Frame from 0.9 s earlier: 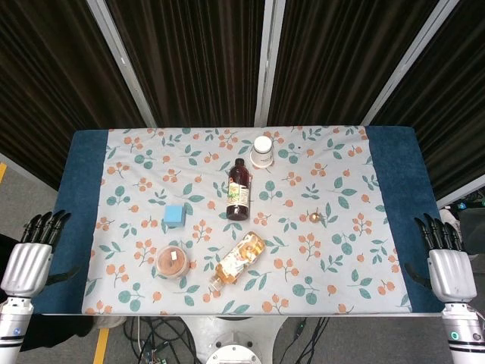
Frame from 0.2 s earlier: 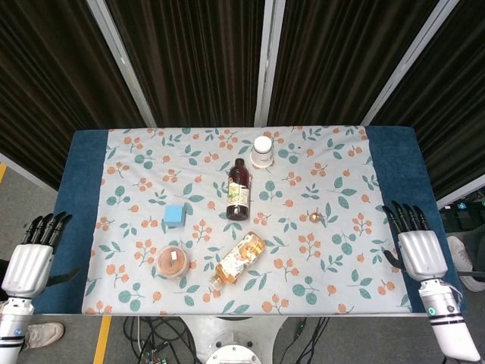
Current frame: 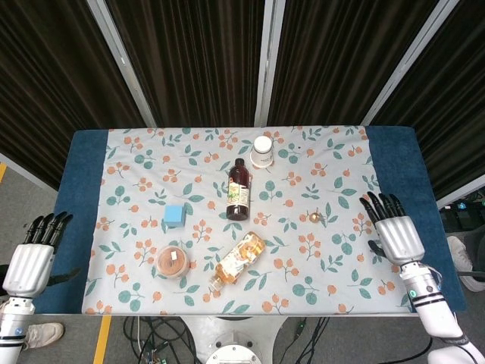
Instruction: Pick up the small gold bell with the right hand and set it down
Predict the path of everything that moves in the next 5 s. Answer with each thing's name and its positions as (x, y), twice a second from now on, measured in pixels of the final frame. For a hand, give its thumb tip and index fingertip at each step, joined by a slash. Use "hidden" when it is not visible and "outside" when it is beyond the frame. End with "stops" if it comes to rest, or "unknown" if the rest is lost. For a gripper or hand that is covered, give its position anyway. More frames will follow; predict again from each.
small gold bell: (314, 217) (314, 217) (314, 217) (314, 217) (314, 217) (314, 217) (314, 217) (314, 217) (314, 217) (314, 215) (323, 207)
right robot hand: (369, 241)/(360, 199) (336, 227)/(319, 190) (326, 221)/(309, 190) (320, 218)/(307, 196) (317, 216)/(308, 202) (316, 214)/(310, 207) (316, 214)/(313, 210) (316, 214)/(313, 210) (316, 213)/(313, 210) (316, 213)/(315, 210) (327, 206)/(324, 203)

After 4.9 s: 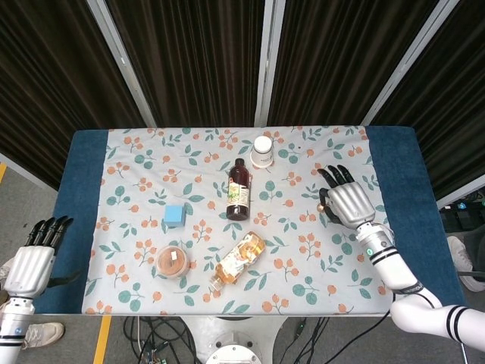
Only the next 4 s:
small gold bell: (321, 208) (327, 203) (327, 207) (337, 211) (324, 219) stops
right robot hand: (325, 207)/(323, 204) (333, 203)/(331, 200) (333, 207)/(331, 204) (334, 209)/(333, 206) (325, 215)/(323, 212) (323, 216)/(321, 212) (323, 217)/(321, 213) (325, 217)/(321, 210) (346, 224)/(331, 184)

